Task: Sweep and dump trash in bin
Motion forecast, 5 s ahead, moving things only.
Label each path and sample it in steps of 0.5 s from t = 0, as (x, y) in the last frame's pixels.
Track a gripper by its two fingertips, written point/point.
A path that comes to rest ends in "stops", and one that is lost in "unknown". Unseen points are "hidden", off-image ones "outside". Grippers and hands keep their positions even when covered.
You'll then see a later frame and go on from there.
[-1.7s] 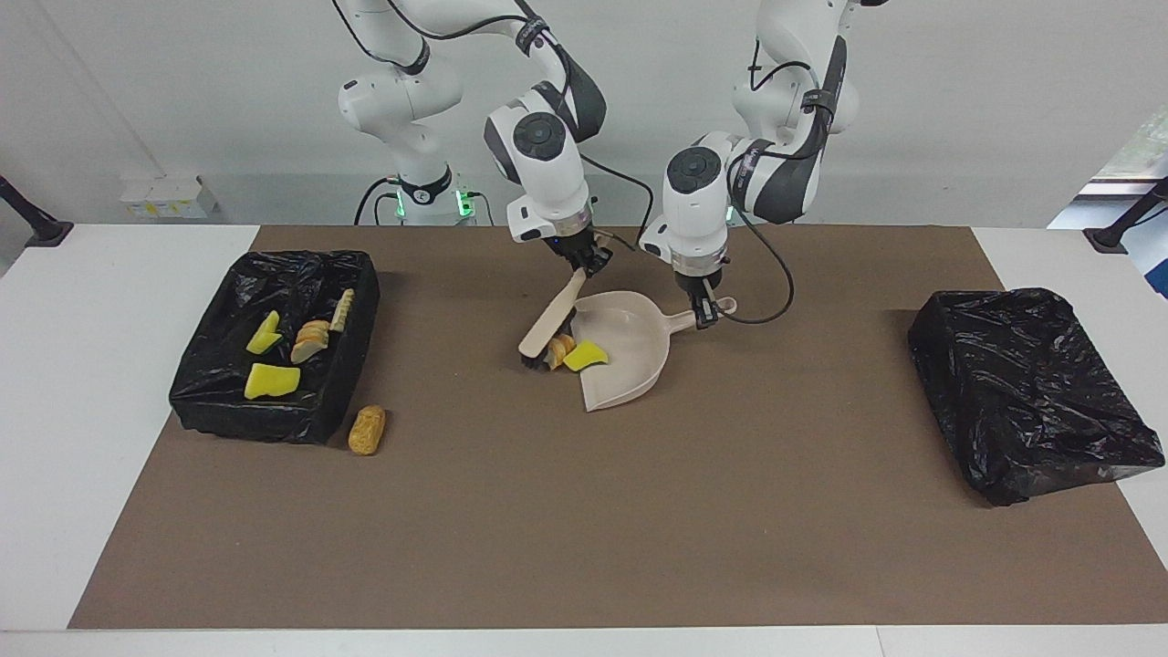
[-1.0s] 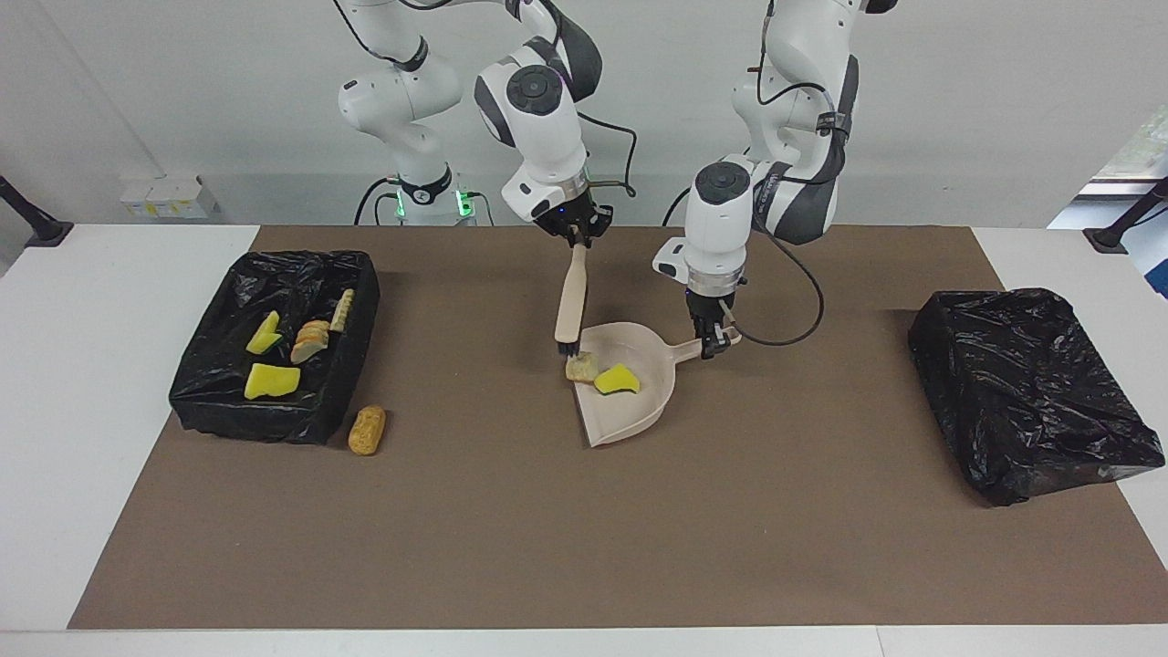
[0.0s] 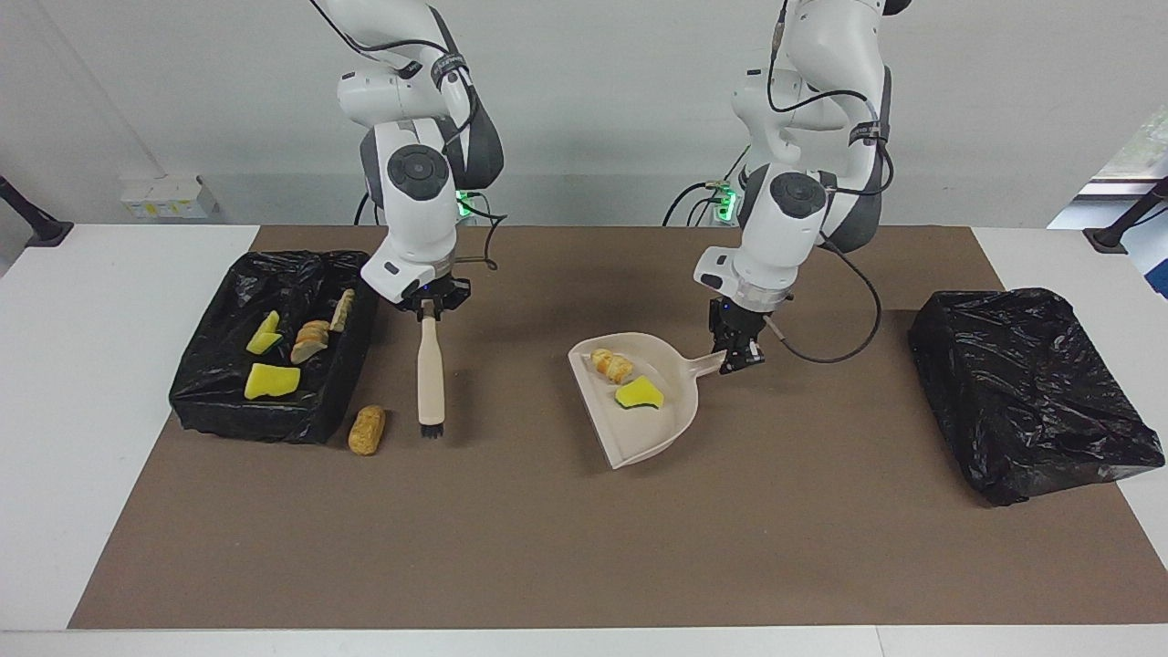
beige dustpan: (644, 392) (656, 389) (657, 378) (666, 380) (664, 382) (651, 380) (633, 383) (643, 401) (669, 396) (733, 373) (847, 337)
beige hand brush with black bristles: (431, 370) (371, 400) (345, 401) (423, 387) (474, 377) (534, 364) (605, 335) (558, 310) (533, 296) (570, 273) (600, 266)
yellow sponge piece: (639, 394) (653, 387) (654, 376) (663, 380) (662, 383) (650, 382) (652, 384) (663, 405) (690, 399) (754, 379) (865, 347)
striped croissant piece: (613, 365) (625, 358) (624, 347) (630, 359) (627, 368) (620, 364) (641, 353) (651, 372) (678, 365) (741, 342) (852, 311)
golden brown bread roll: (367, 429) (367, 429) (369, 428) (446, 413) (497, 402) (562, 386) (628, 371) (616, 380) (636, 370) (698, 346) (809, 311)
robot's left gripper: (721, 359)/(730, 373) (732, 345)/(741, 360) (733, 339)/(741, 354) (742, 338)/(750, 352) (726, 336)/(735, 350) (709, 333)/(716, 347) (704, 344)/(710, 357) (714, 368)/(722, 381) (742, 361)/(750, 375) (833, 332)/(843, 348) (988, 304)/(998, 320)
robot's right gripper: (416, 323)/(431, 323) (355, 346)/(370, 350) (368, 342)/(383, 346) (452, 326)/(466, 328) (481, 319)/(495, 319) (538, 323)/(551, 321) (602, 289)/(614, 287) (548, 261)/(561, 259) (523, 249)/(536, 249) (569, 225)/(582, 224) (603, 215)/(615, 214)

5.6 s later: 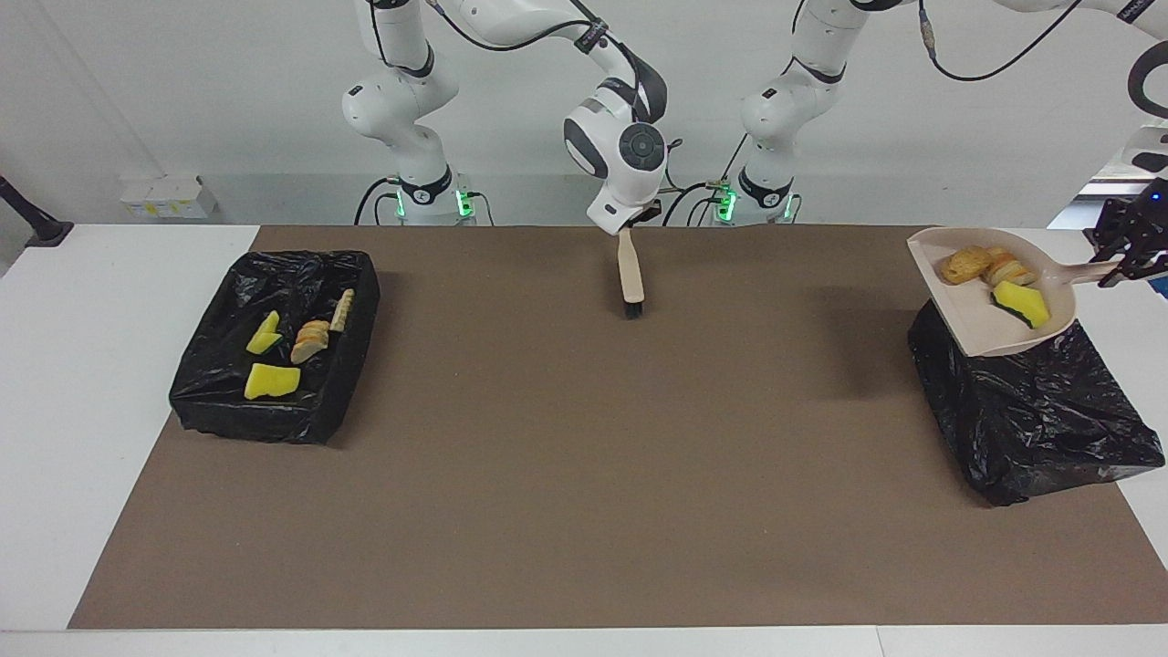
beige dustpan: (1006, 287) (1080, 339) (1101, 369) (1109, 343) (1094, 304) (1001, 310) (881, 323) (805, 336) (724, 352) (658, 396) (635, 404)
yellow sponge piece: (1020, 303) (1101, 348) (1084, 385) (1070, 395) (1060, 405) stops
striped croissant piece: (1007, 270) (1075, 319) (1060, 356) (1044, 361) (1031, 365) stops
golden brown bread roll: (965, 265) (1032, 320) (1016, 361) (1007, 362) stops
robot's left gripper: (1123, 268)/(1136, 283) outside outside outside outside (1044, 245)/(1059, 259) (964, 251)/(980, 264) (859, 256)/(876, 267) (748, 257)/(767, 264) (658, 318)/(675, 322) (627, 329)/(644, 330)
robot's right gripper: (617, 225)/(628, 224) (615, 227)/(626, 226) (614, 230)/(628, 229) (610, 235)/(634, 233) (563, 217)/(605, 217) (453, 200)/(505, 207) (353, 182)/(411, 194) (317, 206)/(379, 218) (298, 211)/(363, 224) (308, 203)/(371, 216) (307, 207)/(373, 214)

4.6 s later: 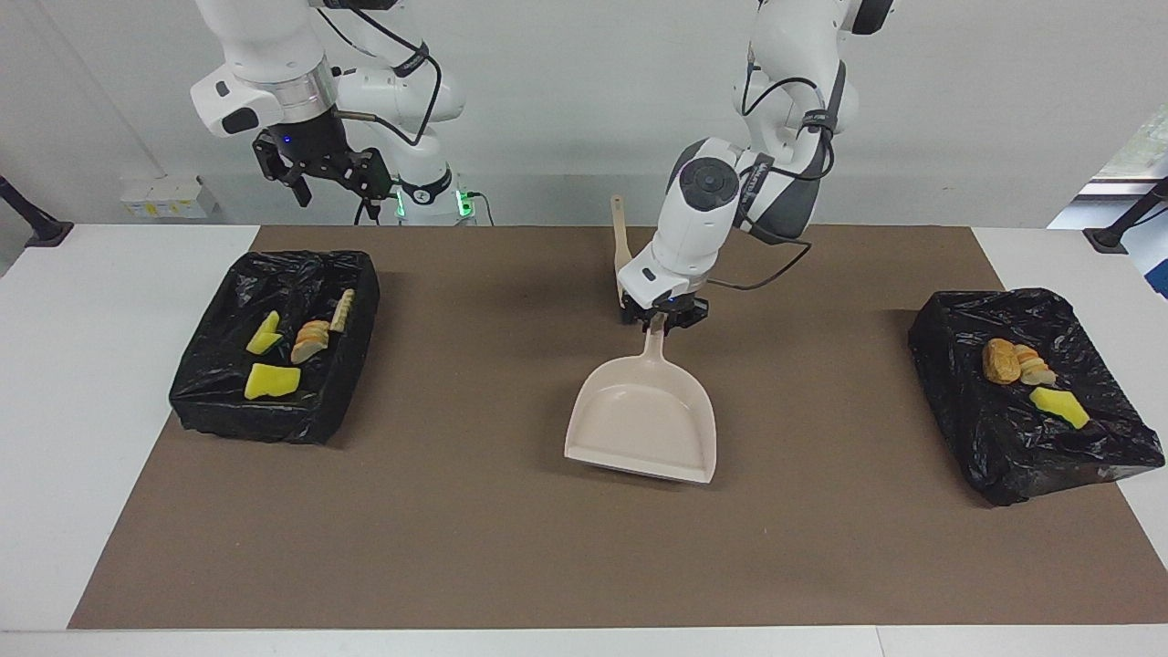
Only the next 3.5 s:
robot's left gripper: (646, 328)/(663, 331) (621, 328)/(638, 328) (628, 329)/(668, 327) (713, 338)/(769, 334) (822, 317)/(882, 313) (878, 278)/(942, 278) (872, 252)/(936, 253) (865, 250)/(927, 252)

